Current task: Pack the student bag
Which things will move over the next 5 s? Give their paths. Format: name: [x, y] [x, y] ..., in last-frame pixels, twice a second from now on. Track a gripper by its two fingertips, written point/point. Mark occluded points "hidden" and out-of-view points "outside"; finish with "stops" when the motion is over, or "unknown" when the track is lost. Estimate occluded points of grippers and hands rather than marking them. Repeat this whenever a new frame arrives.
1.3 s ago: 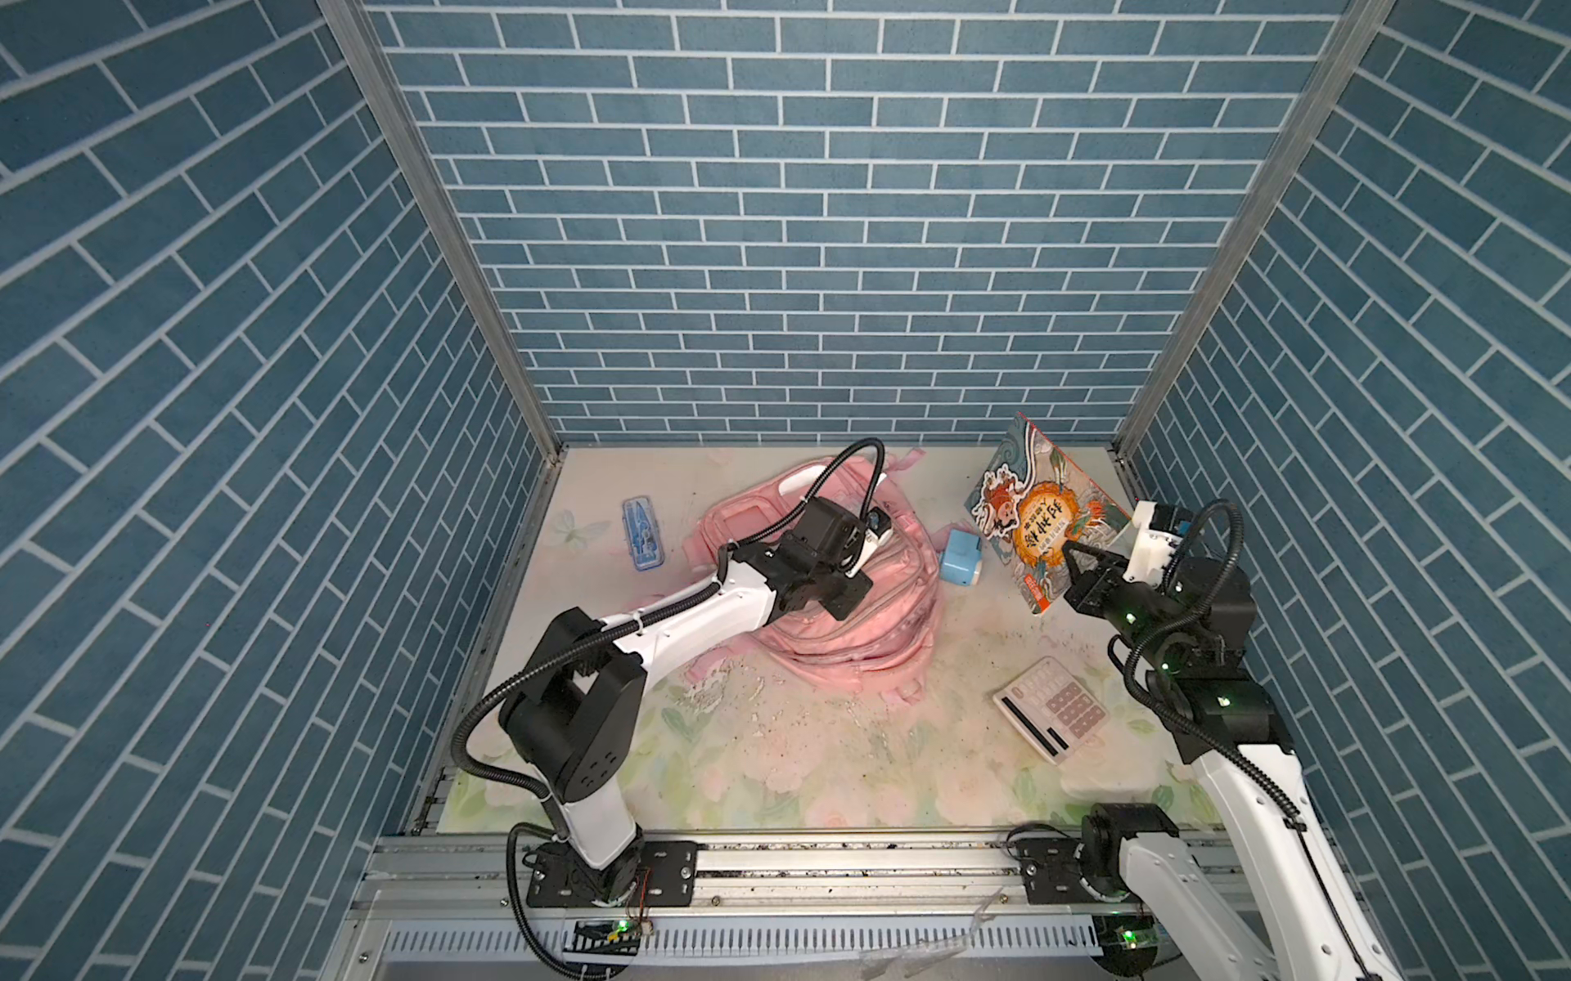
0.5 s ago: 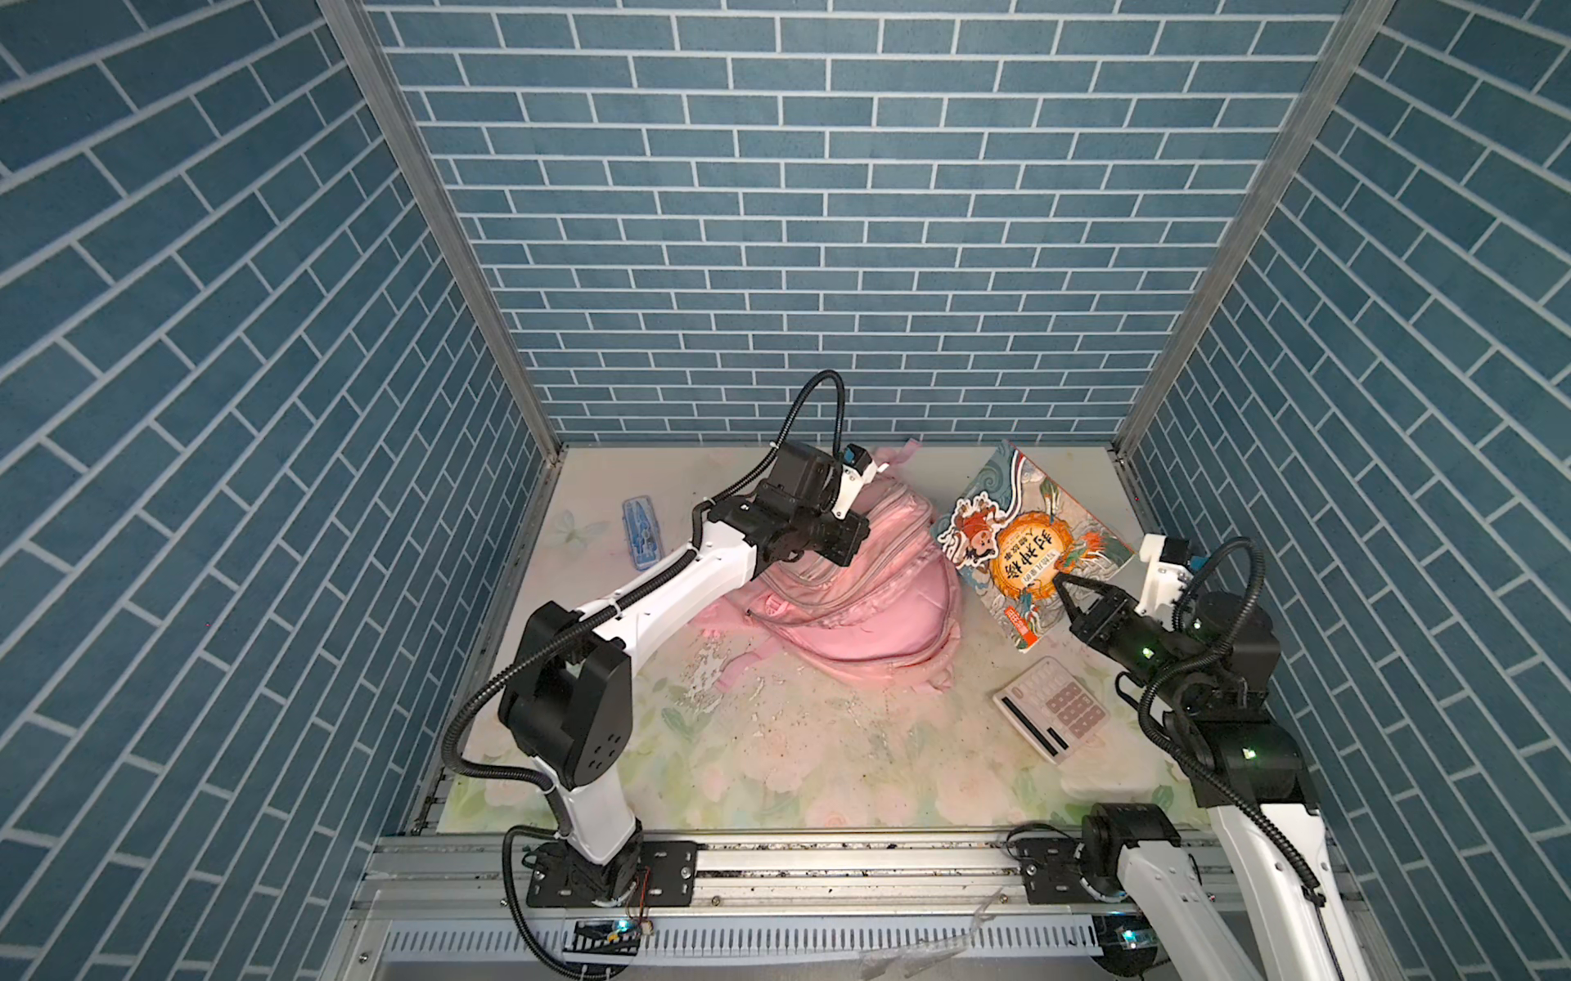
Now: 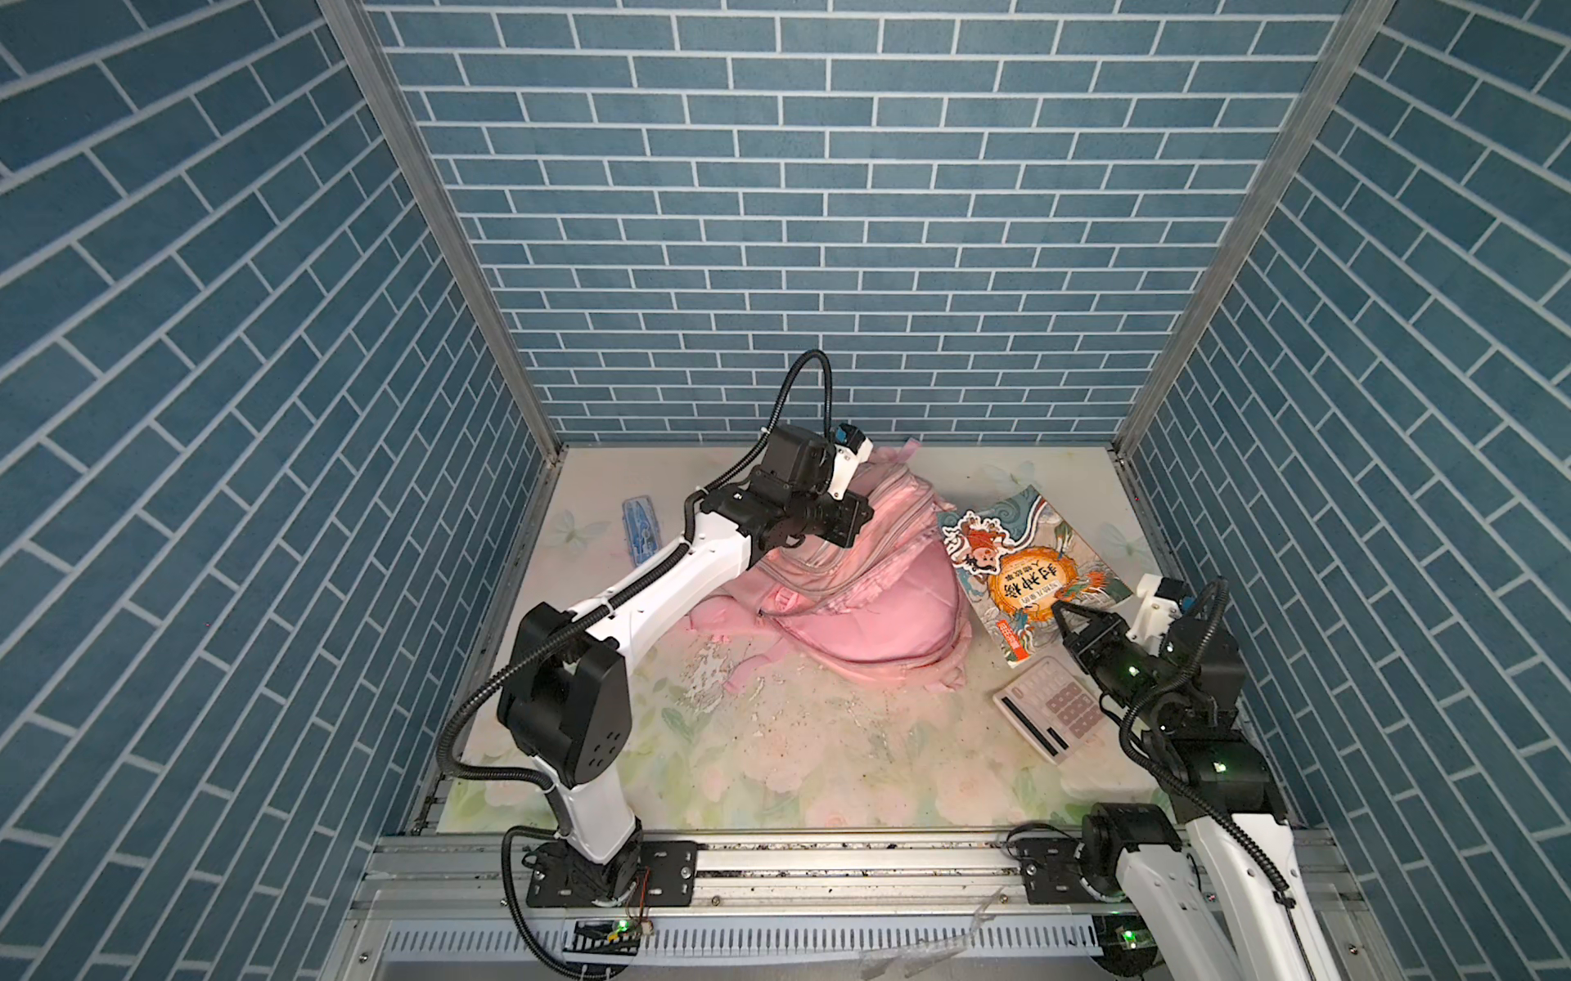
colourful picture book: [1029, 569] [990, 565] [951, 562] [923, 559] hidden hidden hidden hidden hidden hidden hidden
robot's left gripper: [873, 513]/[874, 514] [881, 498]/[883, 499] [886, 494]/[886, 494] [866, 503]/[867, 503] [851, 502]/[852, 502] [837, 495]/[838, 495] [857, 522]/[870, 530] [793, 563]/[804, 590] [740, 632]/[744, 661] [758, 630]/[763, 657] [778, 658]/[779, 658]
robot's right gripper: [1055, 607]/[1055, 607] [1065, 606]/[1065, 607] [962, 595]/[962, 595] [900, 553]/[900, 554] [865, 537]/[875, 558] [920, 551]/[940, 575] [983, 571]/[1008, 596] [963, 611]/[987, 635] [935, 625]/[948, 639] [933, 615]/[938, 619] [925, 554]/[935, 561]

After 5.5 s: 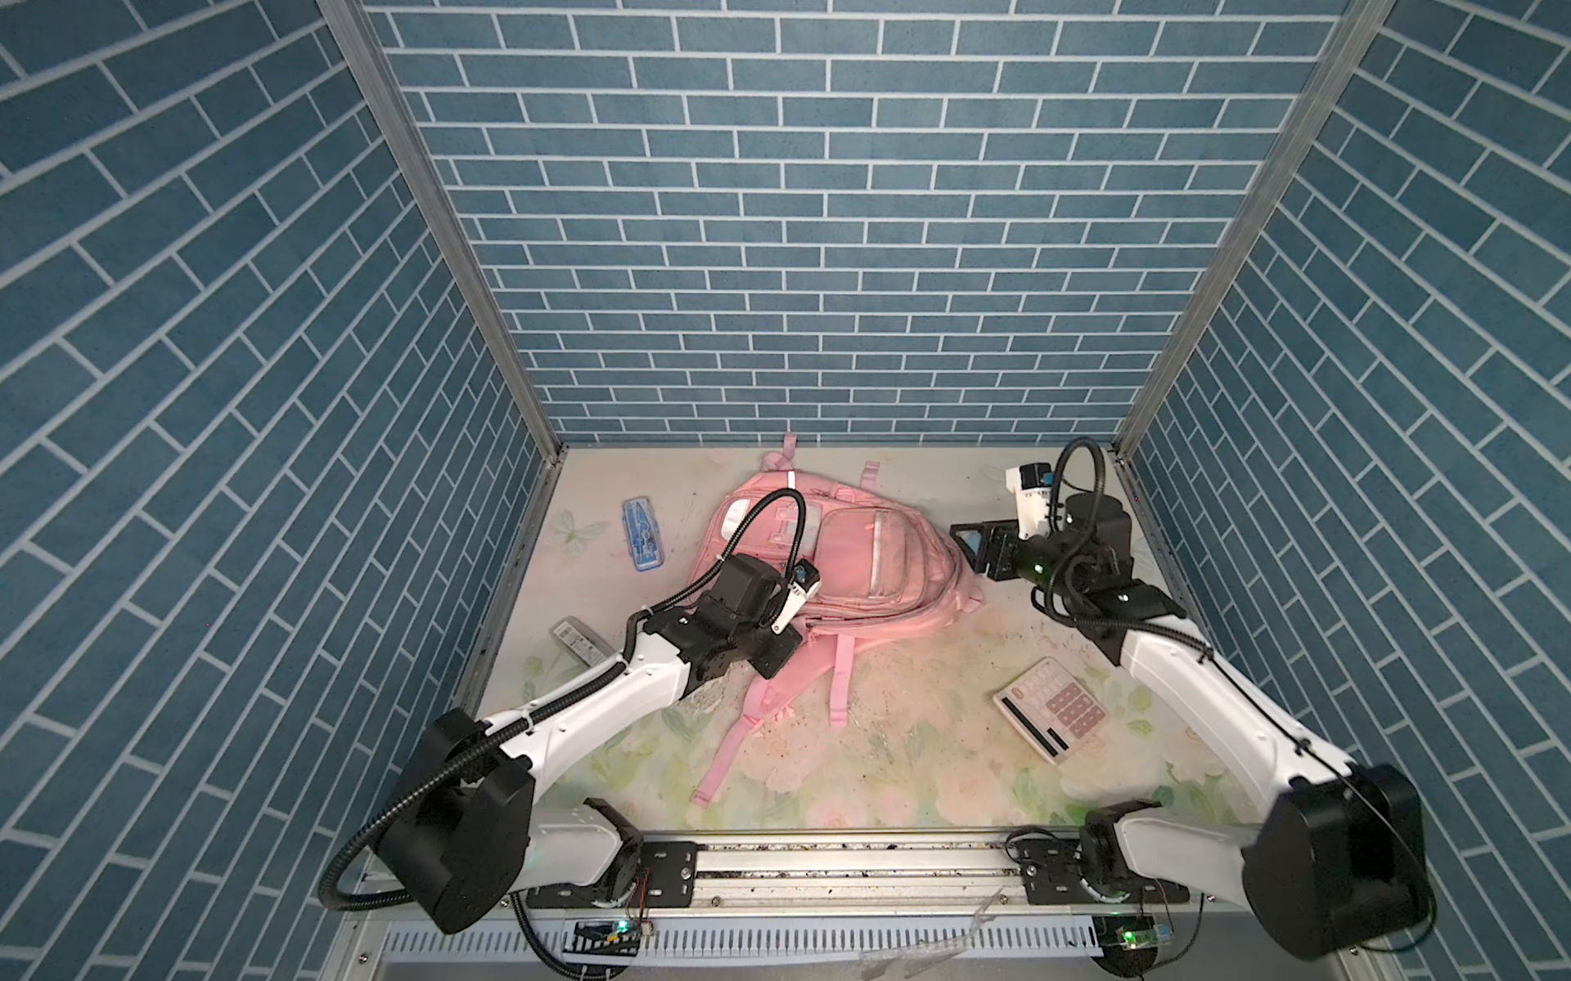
robot's left gripper: [791, 631]/[792, 631] [820, 617]/[821, 617] [837, 621]/[838, 621] [843, 615]/[844, 615] [840, 620]/[840, 620] [838, 623]/[839, 623] [834, 619]/[835, 620] [817, 618]/[818, 618] [798, 613]/[798, 613] [786, 608]/[813, 607] [820, 660]/[835, 636]
robot's right gripper: [951, 530]/[979, 528] [891, 640]/[909, 618] [850, 640]/[867, 621] [850, 612]/[862, 602] [861, 613]/[870, 606] [858, 620]/[864, 615] [858, 616]/[860, 615] [903, 609]/[904, 607] [895, 622]/[896, 621] [882, 638]/[883, 637] [884, 644]/[885, 643]

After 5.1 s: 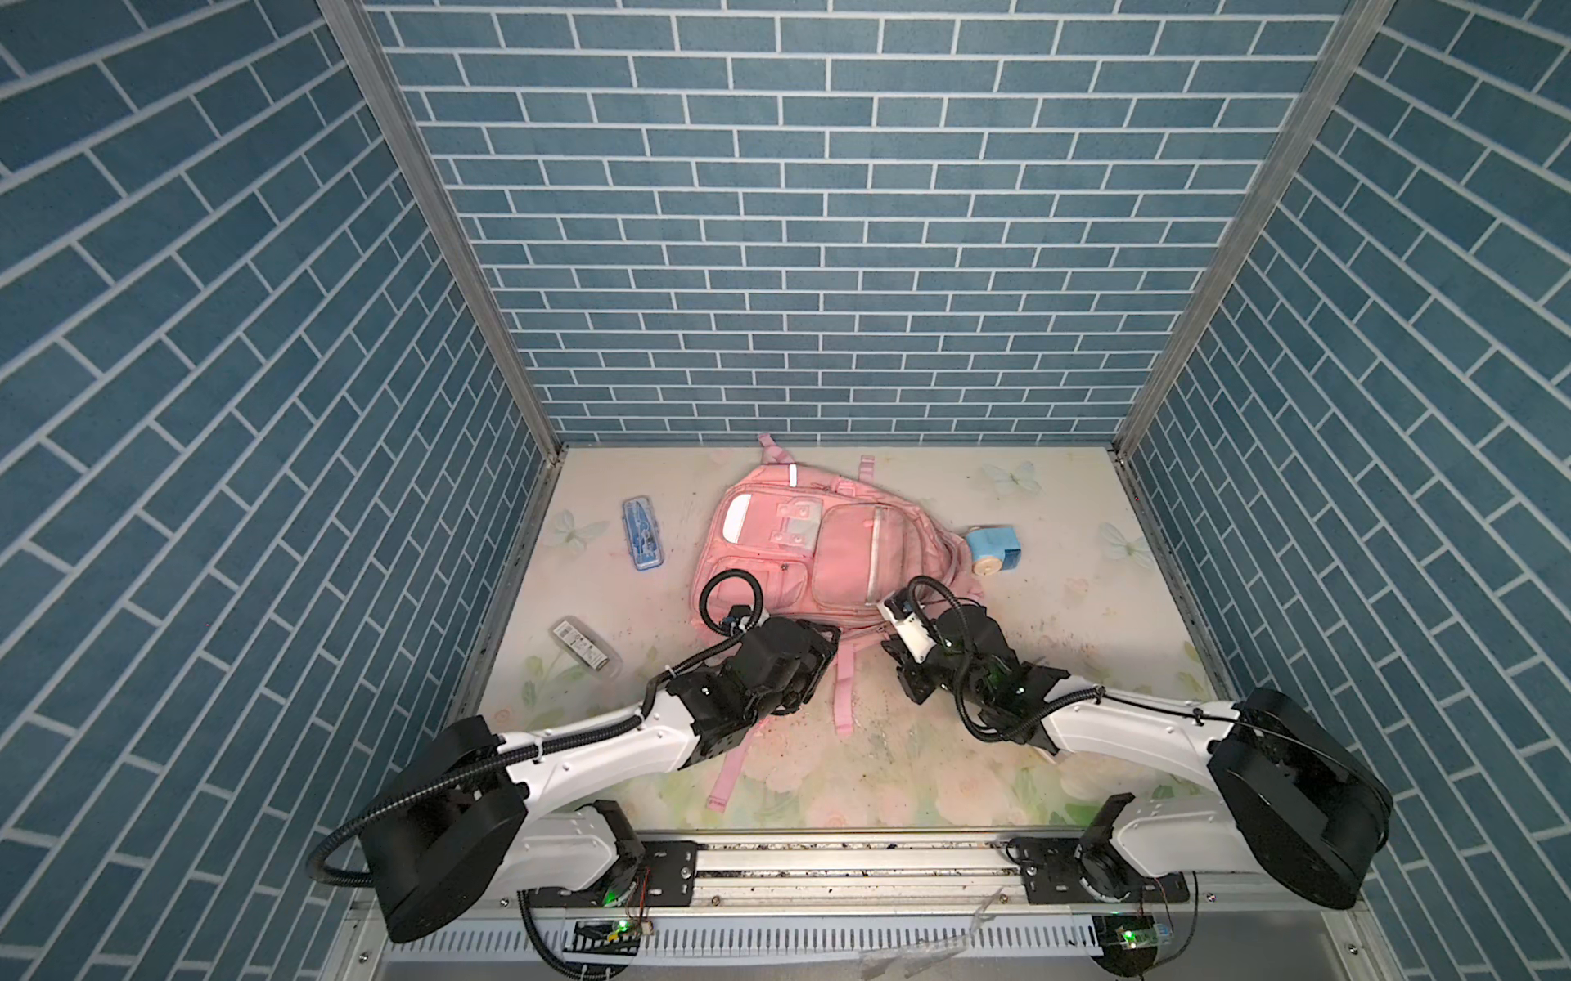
robot's left gripper: [823, 658]/[837, 633] [838, 639]/[839, 637] [813, 622]/[813, 621] [794, 591]/[794, 591] [785, 607]/[805, 589] [842, 645]/[856, 621] [852, 633]/[852, 633] [807, 626]/[807, 626] [762, 602]/[763, 601] [781, 611]/[800, 593] [843, 660]/[855, 632]
robot's right gripper: [884, 645]/[885, 644] [889, 649]/[889, 648] [923, 620]/[924, 619] [912, 626]/[913, 625] [877, 638]/[878, 637] [880, 647]/[881, 646] [894, 648]/[895, 647] [945, 612]/[947, 611] [906, 632]/[907, 631] [895, 637]/[897, 636] [897, 653]/[898, 652]

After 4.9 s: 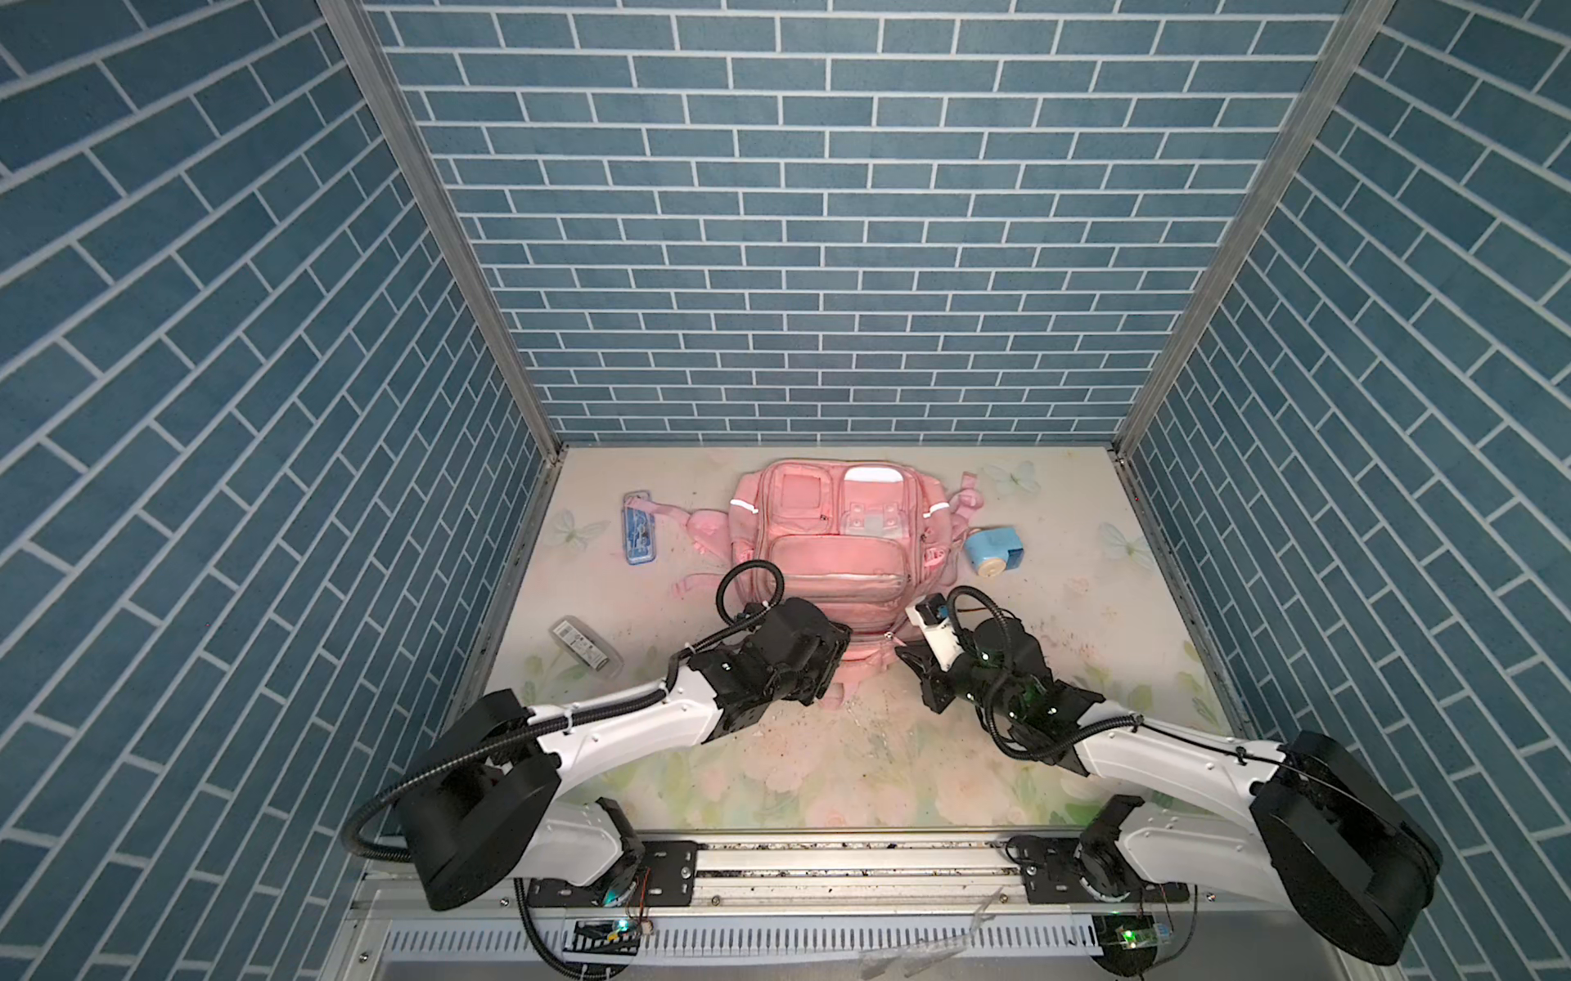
robot's left gripper: [837, 660]/[850, 632] [866, 650]/[876, 626] [866, 642]/[866, 641] [850, 625]/[850, 624] [829, 618]/[829, 618] [824, 603]/[824, 603] [829, 594]/[829, 594] [835, 610]/[835, 609] [824, 621]/[845, 603] [861, 578]/[889, 586] [882, 577]/[908, 586]
robot's right gripper: [897, 651]/[898, 650] [897, 659]/[899, 658] [898, 658]/[899, 656] [929, 630]/[931, 629] [936, 617]/[938, 616] [935, 592]/[937, 592] [956, 587]/[958, 587] [957, 589]/[968, 587] [966, 582]/[997, 577] [974, 579]/[1008, 573] [977, 601]/[1009, 596]

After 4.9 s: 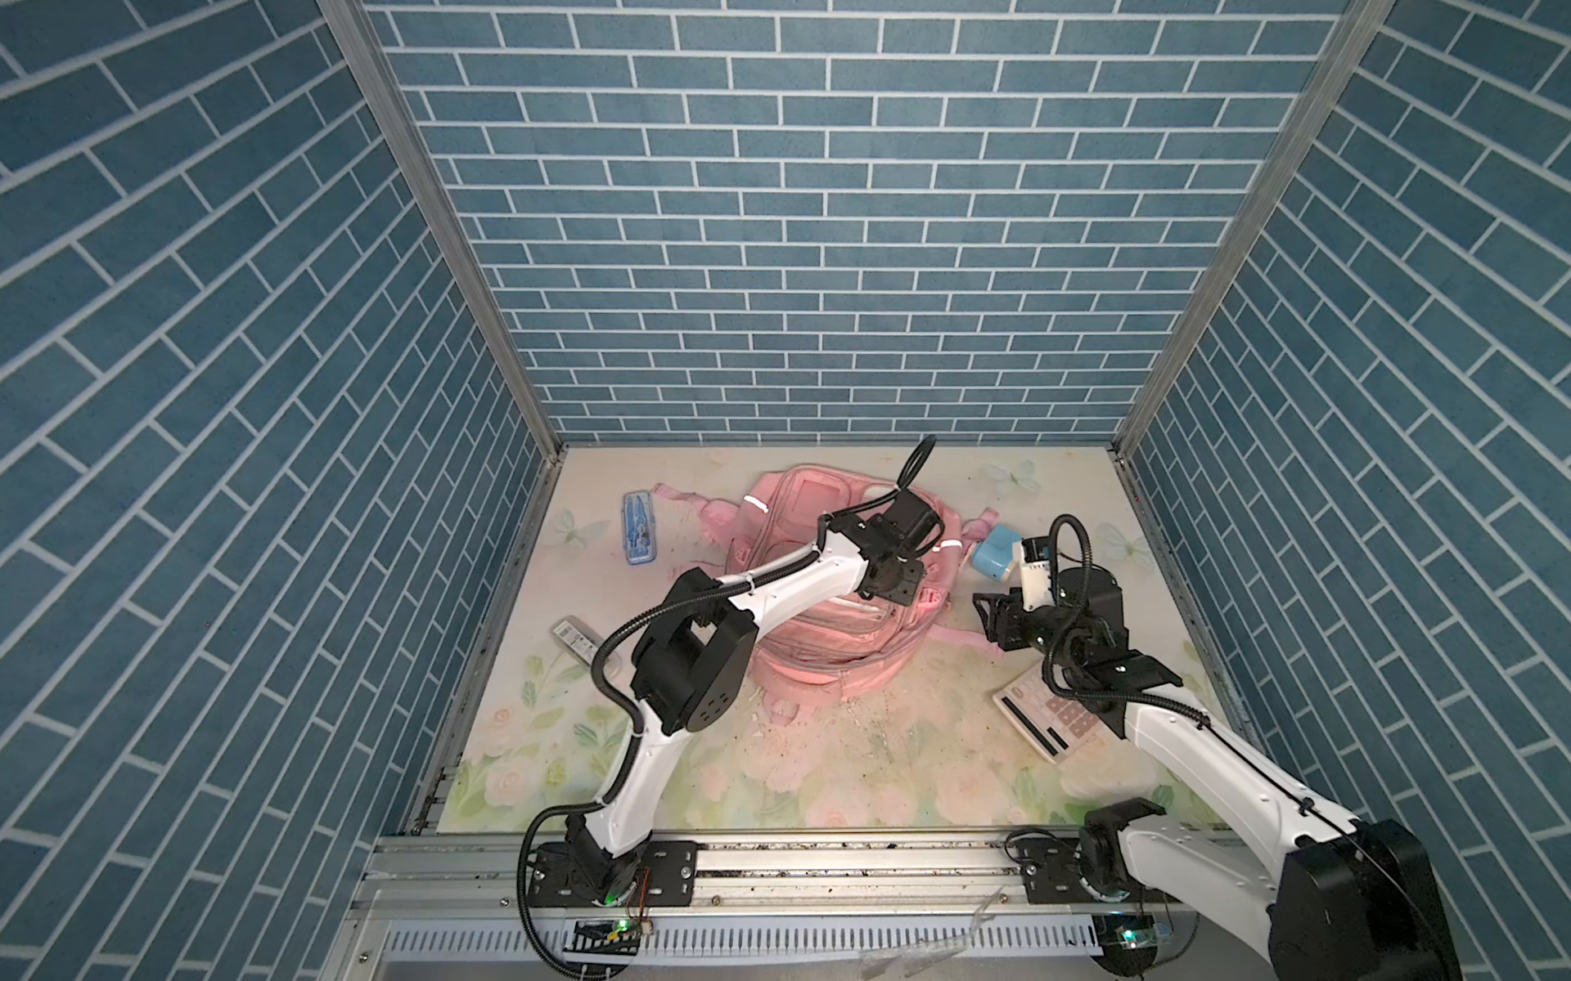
robot's left gripper: [880, 579]/[906, 588] [872, 576]/[897, 582] [869, 581]/[894, 586] [886, 584]/[887, 584] [873, 541]/[874, 541] [858, 532]/[859, 532] stops
robot's right gripper: [976, 597]/[1009, 593] [976, 603]/[1007, 599] [974, 608]/[1004, 603] [969, 609]/[994, 603] [959, 599]/[980, 587] [933, 576]/[947, 558] [925, 559]/[939, 540] [909, 574]/[916, 558] stops

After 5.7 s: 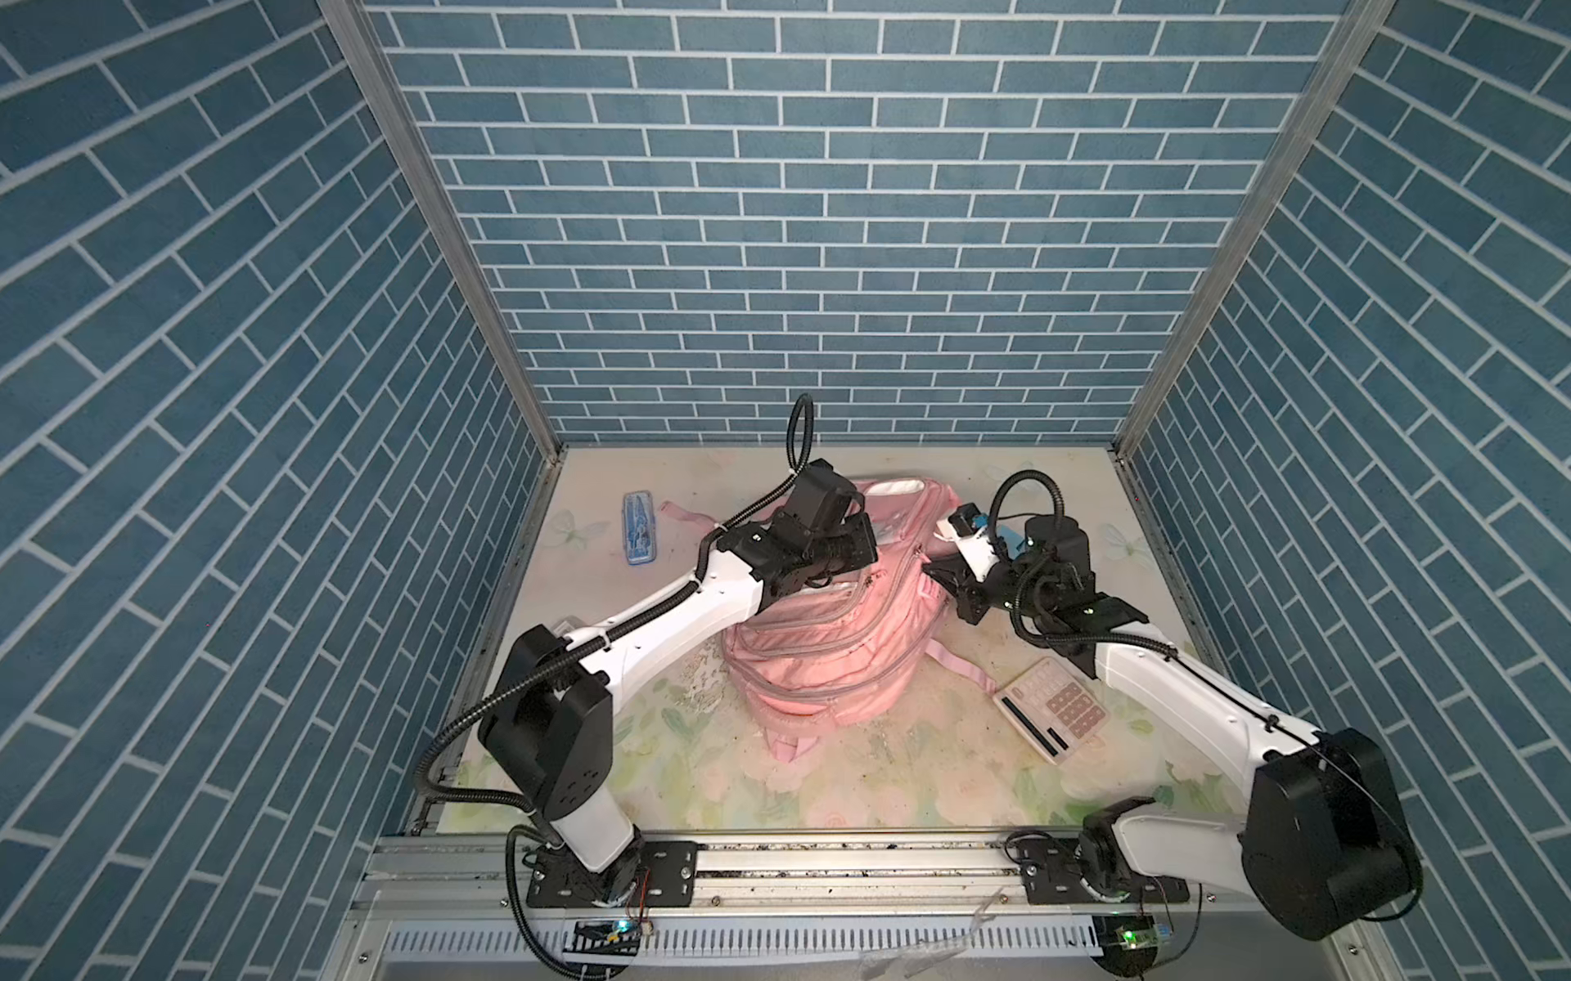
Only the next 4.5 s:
robot's left gripper: [870, 541]/[871, 541] [867, 534]/[868, 534] [862, 522]/[863, 521] [850, 515]/[875, 508] [799, 572]/[825, 593] [815, 591]/[834, 621] [811, 600]/[830, 630] [824, 609]/[825, 609] [839, 592]/[840, 593] [847, 590]/[848, 590]
robot's right gripper: [924, 567]/[925, 566] [907, 597]/[908, 596] [883, 626]/[883, 624] [897, 629]/[898, 628] [909, 631]/[910, 630] [910, 637]/[911, 636] [910, 637]/[911, 636] [914, 629]/[915, 628] [924, 583]/[925, 582] [904, 611]/[905, 610]

